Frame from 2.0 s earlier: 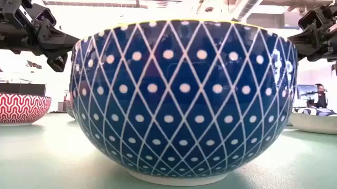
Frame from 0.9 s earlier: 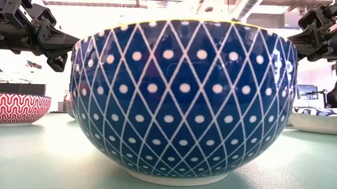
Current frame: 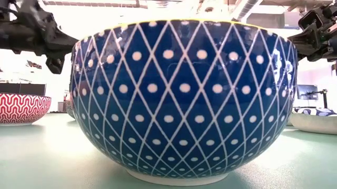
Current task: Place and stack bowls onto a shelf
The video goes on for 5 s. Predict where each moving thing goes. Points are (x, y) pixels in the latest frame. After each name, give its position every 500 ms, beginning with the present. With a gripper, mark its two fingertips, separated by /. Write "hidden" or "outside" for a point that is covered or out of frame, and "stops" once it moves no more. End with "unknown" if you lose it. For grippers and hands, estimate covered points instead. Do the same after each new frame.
gray patterned bowl with red interior: (84, 109) (84, 109) (84, 109) (84, 109) (83, 109) (81, 109) (82, 93) (88, 52) (117, 39) (145, 26) hidden
robot's left gripper: (85, 45)/(85, 45) (91, 54)/(91, 54) (102, 43)/(102, 43) (76, 60)/(83, 58) (63, 91)/(73, 91) (64, 110)/(70, 110) (60, 99)/(60, 99) (80, 48)/(80, 48) (112, 25)/(112, 25) (140, 24)/(140, 24) (146, 25)/(147, 24)
robot's right gripper: (272, 47)/(270, 49) (272, 47)/(270, 49) (262, 37)/(262, 40) (257, 59)/(258, 61) (253, 59)/(254, 62) (251, 57)/(253, 69) (242, 42)/(243, 45) (210, 17)/(212, 22) outside/(182, 7) (160, 8)/(167, 13) (169, 29)/(174, 31)

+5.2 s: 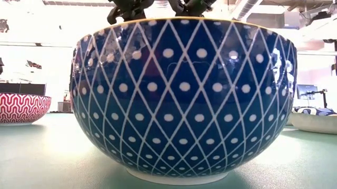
red and white patterned bowl: (12, 109) (12, 109) (12, 109) (12, 109) (12, 109) (12, 109) (21, 105) (74, 74) (126, 28) hidden hidden
robot's left gripper: (148, 25)/(149, 24) (150, 24)/(158, 17) (155, 28)/(163, 21) (148, 47)/(157, 40) (105, 52)/(113, 49) (58, 83)/(56, 80) (25, 109)/(21, 108) (70, 71)/(70, 71) (121, 22)/(121, 22) (148, 33)/(148, 33) (158, 38)/(158, 38)
robot's right gripper: (174, 34)/(176, 35) (191, 54)/(192, 55) (206, 67)/(207, 68) (204, 73)/(208, 74) (198, 60)/(207, 65) (193, 28)/(201, 36) (191, 25)/(199, 34) (186, 17)/(192, 27) outside/(183, 13) outside/(182, 9) (183, 31)/(188, 34)

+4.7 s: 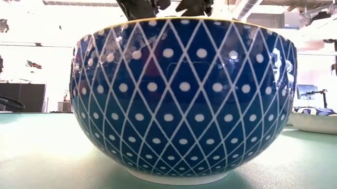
robot's left gripper: (154, 39)/(154, 40) (159, 37)/(158, 37) (173, 23)/(170, 29) (153, 22)/(156, 24) (152, 33)/(155, 32) (151, 35)/(154, 34) (140, 29)/(144, 26) (108, 40)/(112, 37) (62, 52)/(66, 49) outside outside
robot's right gripper: (177, 12)/(181, 18) (183, 36)/(187, 38) (189, 43)/(190, 44) (208, 59)/(209, 59) (208, 62)/(209, 62) (204, 65)/(207, 67) (203, 62)/(212, 67) (197, 46)/(205, 51) (204, 26)/(210, 32) (194, 32)/(200, 38) (194, 31)/(199, 37)

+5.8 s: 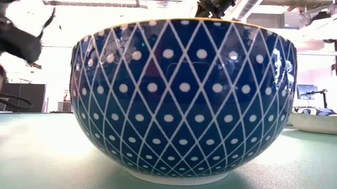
orange bowl with blue interior: (0, 80) (96, 19) (145, 4) (159, 4) (169, 5) (169, 4) (172, 2) (173, 1) (170, 2) stops
robot's left gripper: outside (103, 28)/(103, 27) (141, 7)/(141, 7) (144, 13)/(144, 13) (156, 6)/(157, 6) (156, 5)/(156, 5) outside outside outside (152, 7)/(152, 7) (157, 5)/(158, 5)
robot's right gripper: (191, 26)/(197, 33) outside/(188, 6) outside outside outside outside (187, 1)/outside (189, 2)/(191, 1) outside outside (180, 4)/(186, 4)

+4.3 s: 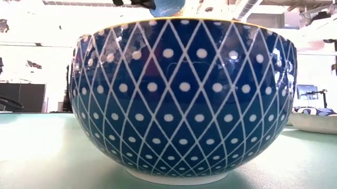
orange bowl with blue interior: (167, 4) (169, 4) (172, 4) (175, 14) (179, 23) hidden hidden hidden hidden hidden hidden
robot's left gripper: (153, 5)/(153, 5) (155, 7)/(155, 7) (156, 3)/(157, 3) outside outside outside (163, 12)/(165, 10) (160, 19)/(163, 17) (156, 28)/(159, 26) (162, 37)/(163, 36) (177, 53)/(177, 53)
robot's right gripper: outside outside (182, 5)/(186, 5) (186, 10)/(188, 10) (192, 24)/(193, 24) (205, 46)/(206, 46) (202, 58)/(203, 59) (197, 52)/(204, 56) (194, 45)/(200, 48) (209, 40)/(213, 42) (208, 40)/(212, 42)

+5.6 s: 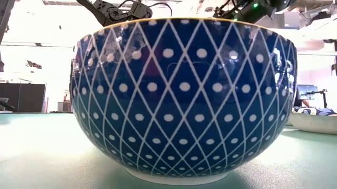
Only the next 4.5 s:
robot's left gripper: (174, 63)/(174, 63) (176, 64)/(176, 63) (171, 54)/(172, 54) (175, 47)/(175, 46) (179, 53)/(179, 53) (177, 59)/(177, 59) (176, 59)/(176, 59) (163, 41)/(163, 41) (150, 52)/(150, 50) (132, 65)/(133, 60)
robot's right gripper: (203, 51)/(206, 52) (203, 49)/(206, 49) (208, 39)/(211, 41) (207, 39)/(210, 41) (207, 38)/(210, 40) (207, 39)/(210, 41) (201, 44)/(204, 45) (203, 31)/(205, 33) (203, 9)/(207, 16) (203, 16)/(207, 24)

